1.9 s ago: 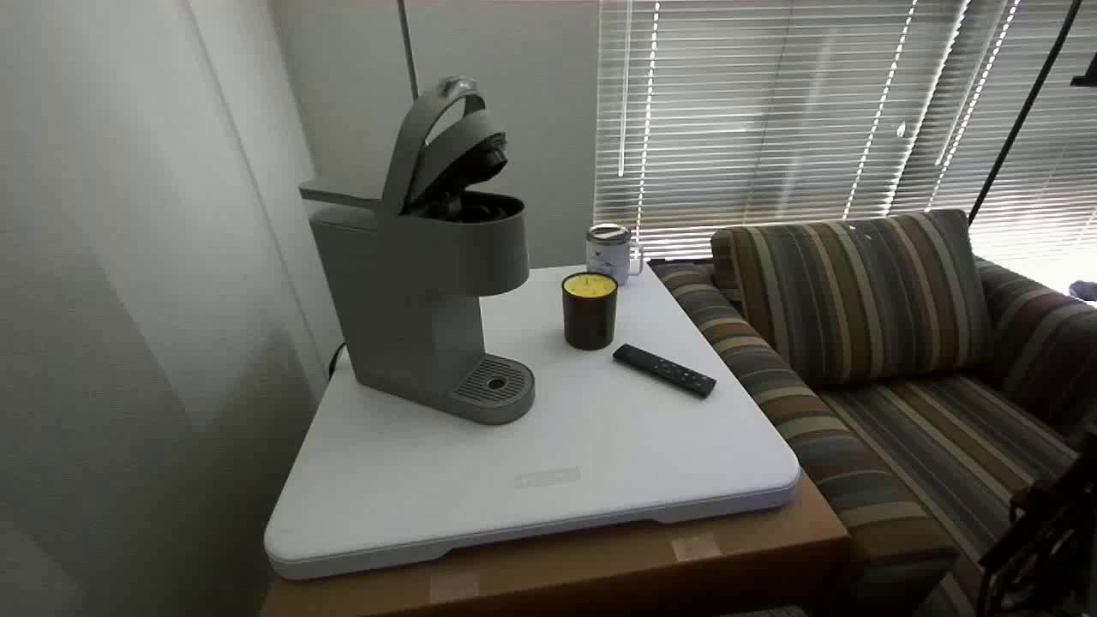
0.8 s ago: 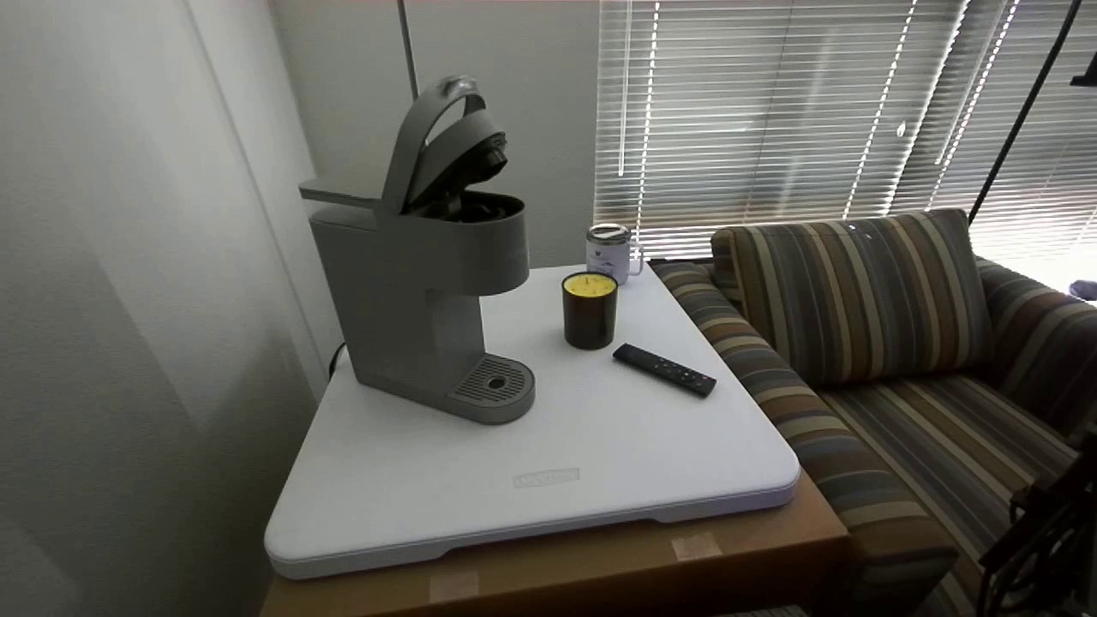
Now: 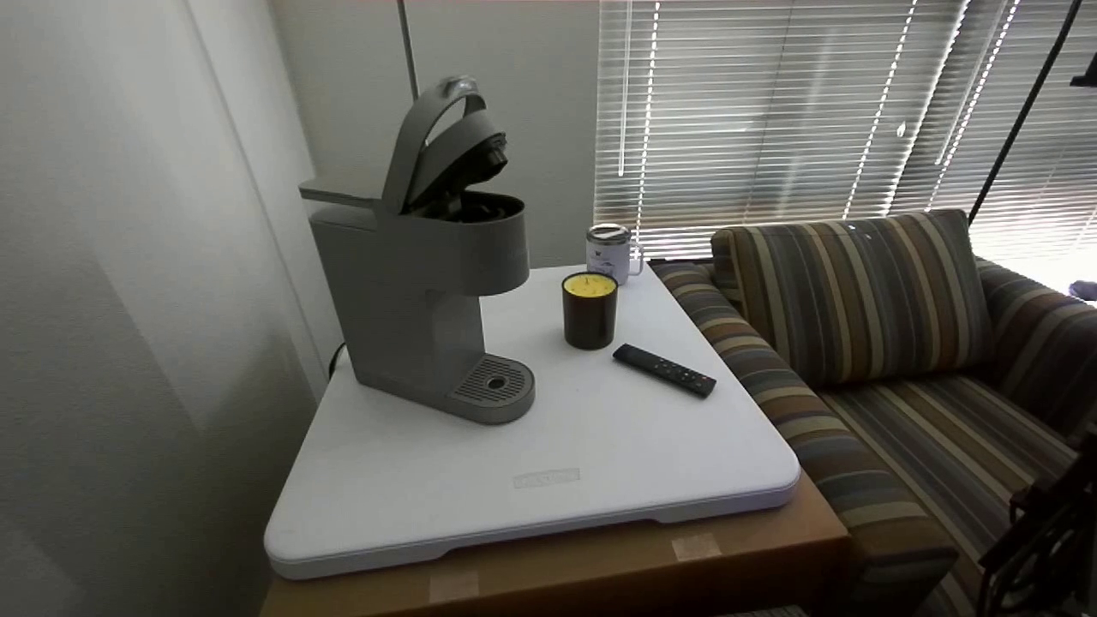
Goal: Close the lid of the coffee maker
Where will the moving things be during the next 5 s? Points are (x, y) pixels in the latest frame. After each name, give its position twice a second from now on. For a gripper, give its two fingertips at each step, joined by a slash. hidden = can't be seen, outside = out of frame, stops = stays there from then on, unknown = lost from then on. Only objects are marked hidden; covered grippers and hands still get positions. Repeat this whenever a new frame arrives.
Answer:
gripper: outside outside (607, 16)/(590, 20) (542, 58)/(542, 58) (507, 48)/(506, 48) (461, 32)/(460, 33) (431, 28)/(430, 28) (448, 65)/(447, 65) (467, 85)/(466, 85) (512, 73)/(512, 73) (477, 63)/(477, 63)

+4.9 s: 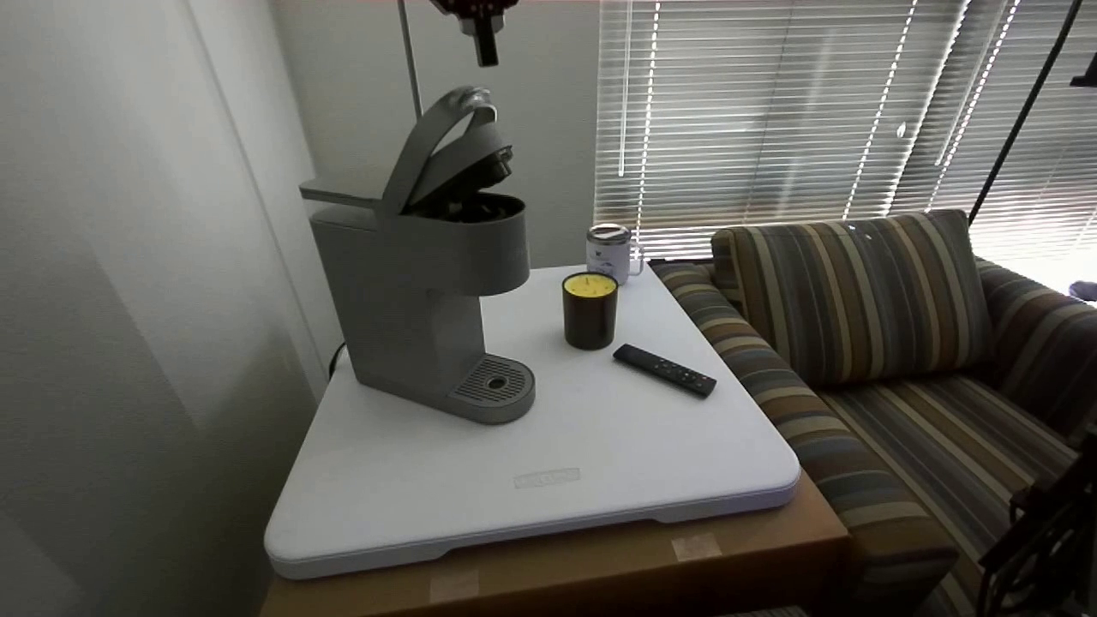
gray coffee maker lid: (449, 153) (449, 153) (450, 155) (453, 164) (455, 170) (456, 174) (457, 184) stops
gripper: (487, 67)/(487, 67) (469, 73)/(468, 73) (471, 90)/(470, 90) (498, 109)/(498, 109) (526, 127)/(525, 128) (511, 83)/(510, 83) (493, 83)/(492, 83) (502, 116)/(501, 116) (510, 130)/(509, 130) (514, 148)/(513, 148) (514, 151)/(514, 151)

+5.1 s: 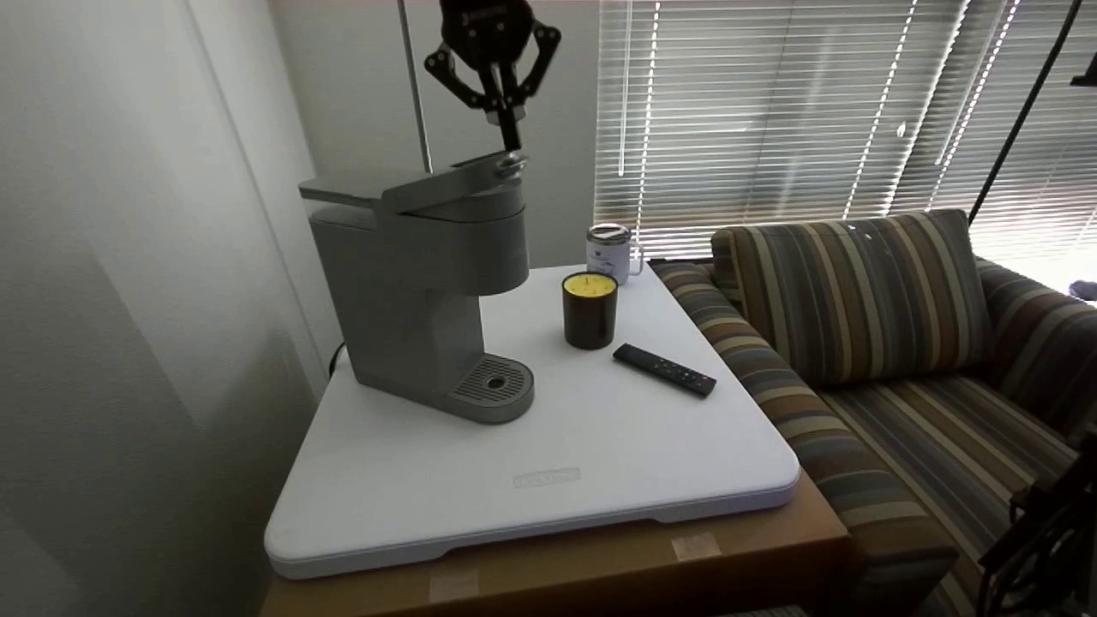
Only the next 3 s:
gripper: (515, 153)/(514, 153) (530, 194)/(529, 194) (532, 189)/(531, 190) (531, 115)/(530, 116) (544, 24)/(543, 24) outside outside

